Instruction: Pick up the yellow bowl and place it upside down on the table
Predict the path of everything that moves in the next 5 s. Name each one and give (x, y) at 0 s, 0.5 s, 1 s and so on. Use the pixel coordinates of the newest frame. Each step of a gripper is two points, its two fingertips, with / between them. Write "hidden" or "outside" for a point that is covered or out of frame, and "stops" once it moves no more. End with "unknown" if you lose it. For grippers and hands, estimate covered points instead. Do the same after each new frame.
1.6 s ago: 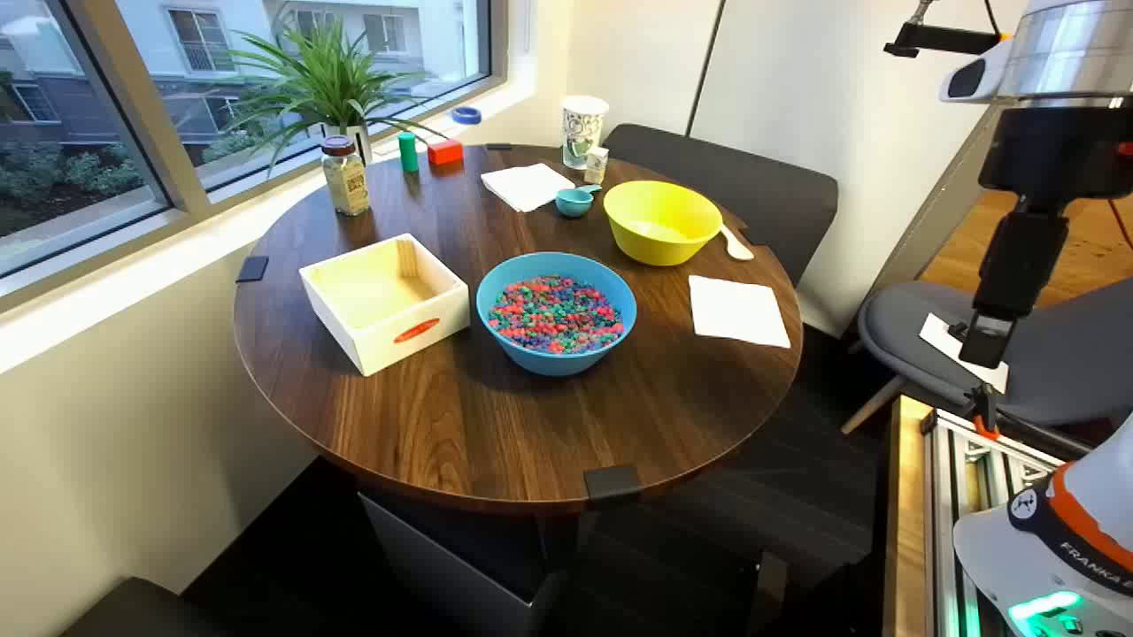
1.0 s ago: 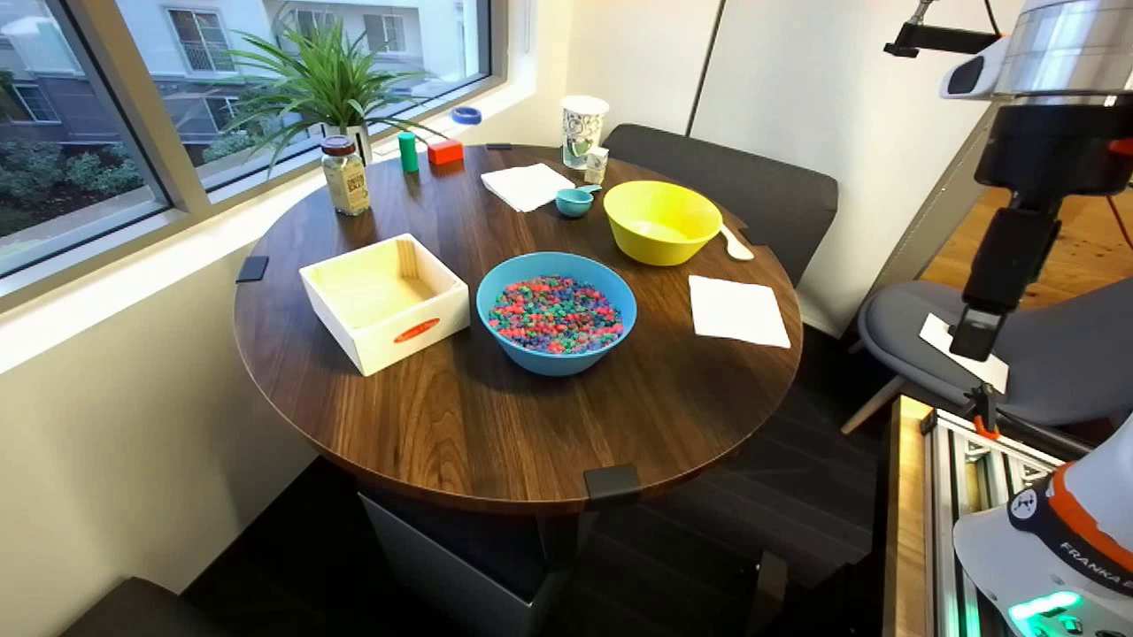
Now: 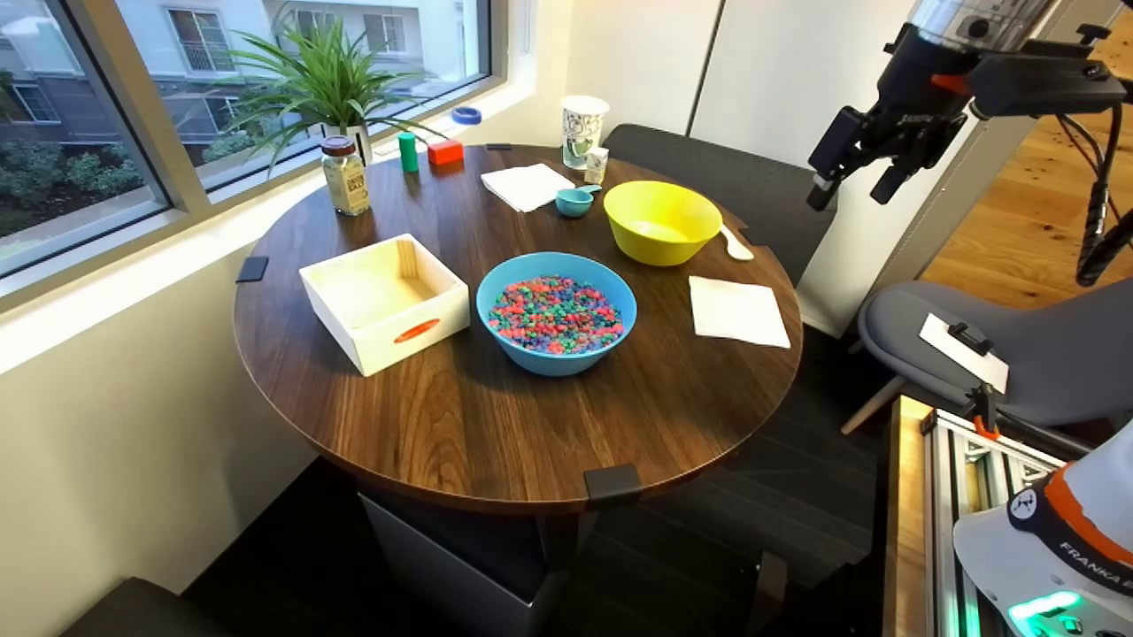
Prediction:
gripper: (875, 199)/(817, 207) (872, 195)/(814, 202) (814, 172)/(772, 177) (774, 184)/(739, 194) (733, 170)/(696, 177) (703, 175)/(662, 173) (692, 175)/(651, 171) (697, 164)/(656, 156) (691, 176)/(653, 171) (695, 187)/(661, 187) (697, 197)/(666, 199)

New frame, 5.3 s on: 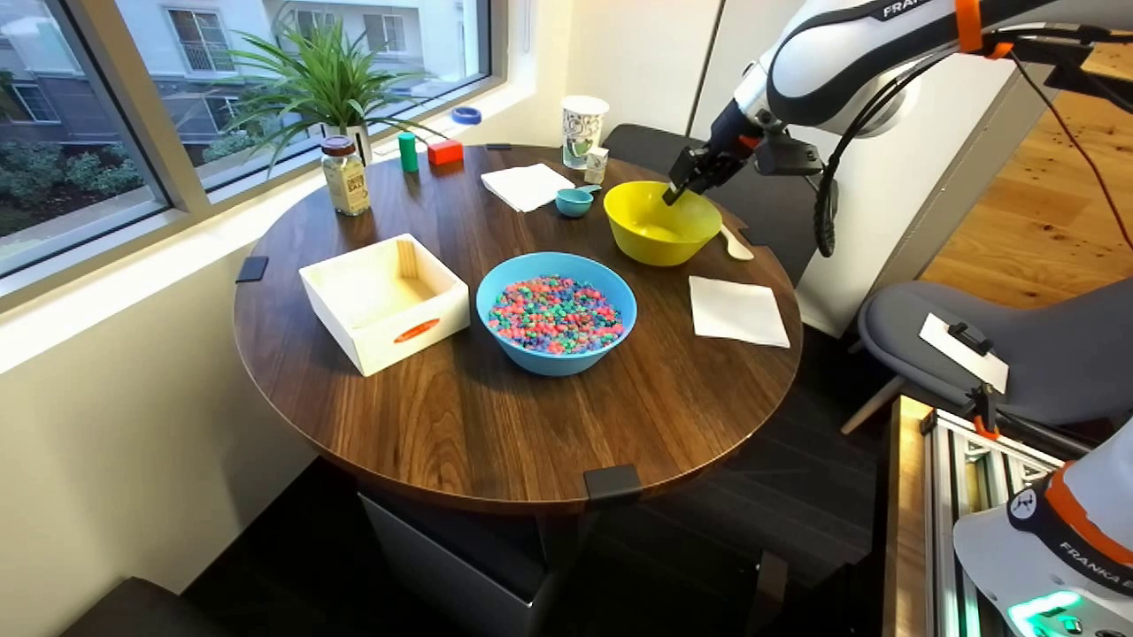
yellow bowl: (662, 223) (640, 217) (617, 210) (607, 205) (614, 202) (620, 194) (619, 183) (616, 179) stops
gripper: (687, 200)/(667, 202) (669, 188)/(666, 188) (649, 174)/(647, 175) (632, 172)/(630, 173) (632, 155)/(631, 157) (630, 140)/(629, 143) (620, 122)/(620, 125) (618, 116)/(617, 120) (617, 110)/(616, 114) (606, 116)/(605, 120) (606, 116)/(605, 120)

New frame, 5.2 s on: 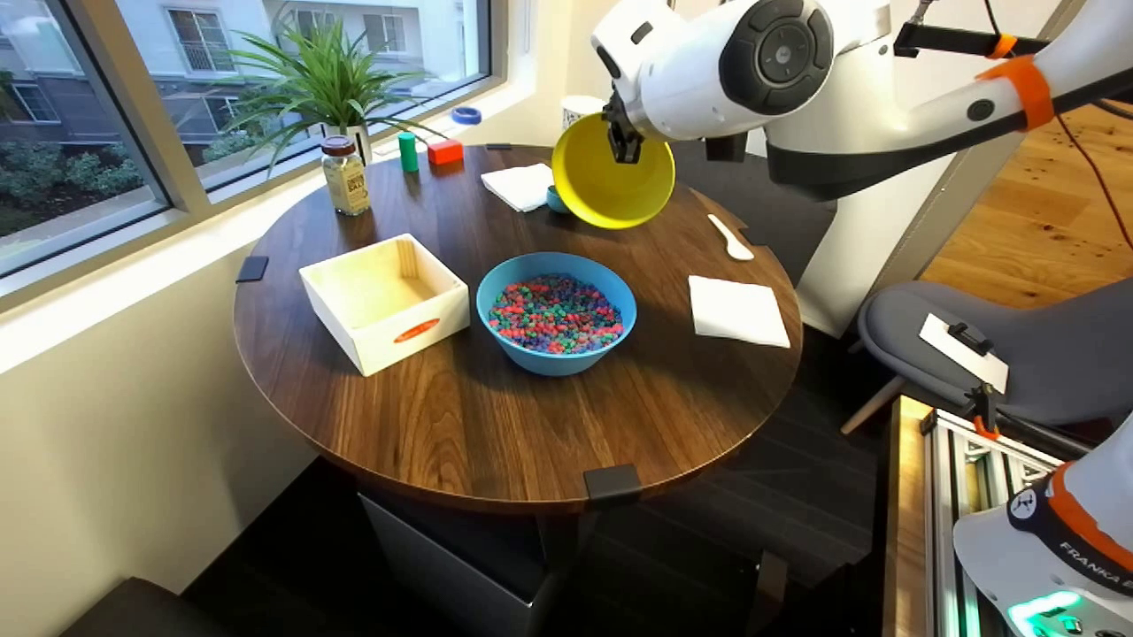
yellow bowl: (612, 170) (617, 168) (620, 173) (621, 179) (623, 184) (620, 184) (619, 188) (618, 193) stops
gripper: (607, 109)/(607, 113) (605, 108)/(605, 113) (606, 136)/(607, 140) (603, 150)/(604, 154) (599, 154)/(600, 158) (590, 156)/(591, 160) (585, 156)/(589, 166) (581, 143)/(592, 174) (578, 130)/(599, 190) (588, 125)/(605, 188) (601, 137)/(608, 202)

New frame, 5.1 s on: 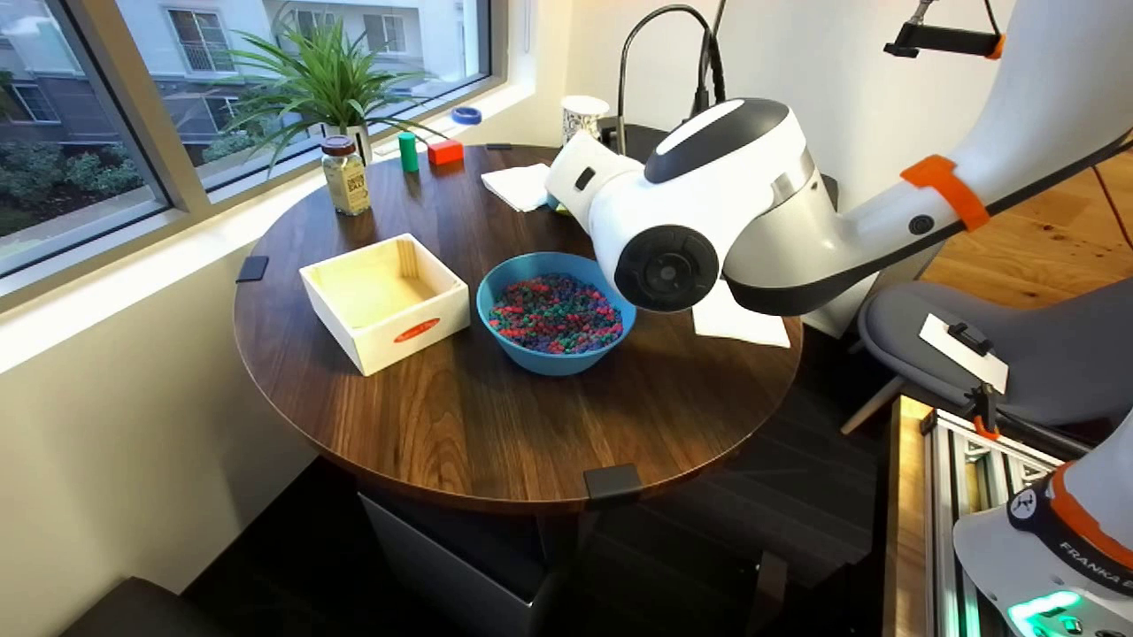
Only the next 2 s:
yellow bowl: (612, 198) (611, 202) (611, 205) (618, 216) (621, 219)
gripper: (602, 139)/(608, 204) (613, 163)/(608, 227) (619, 181)/(604, 239) (619, 186)/(595, 237) (620, 166)/(591, 215)

